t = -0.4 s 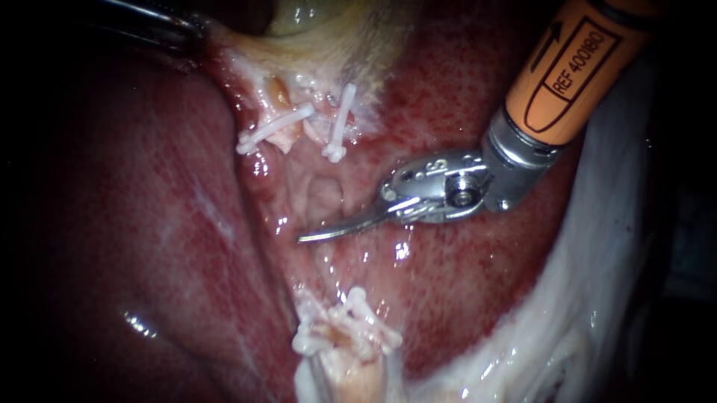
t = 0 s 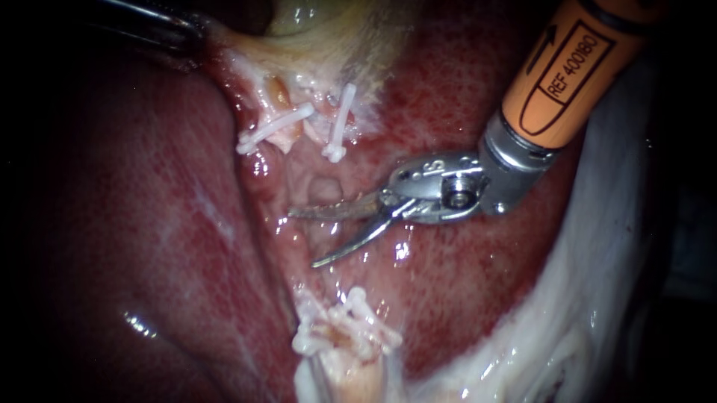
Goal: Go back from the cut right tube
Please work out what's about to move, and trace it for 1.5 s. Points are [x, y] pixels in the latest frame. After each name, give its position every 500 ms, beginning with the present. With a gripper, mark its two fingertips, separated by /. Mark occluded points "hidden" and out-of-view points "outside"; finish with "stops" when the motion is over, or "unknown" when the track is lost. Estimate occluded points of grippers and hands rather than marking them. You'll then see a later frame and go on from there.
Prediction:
yellowish gallbladder with clipped stumps: [310, 58] [310, 58] [310, 58] [326, 71]
left gripper: [220, 31]/[208, 56] [217, 31]/[206, 56] [217, 31]/[206, 56] [248, 56]/[233, 85]
right gripper: [288, 213]/[313, 265] [342, 203]/[357, 264] [443, 205]/[450, 271] [450, 199]/[457, 266]

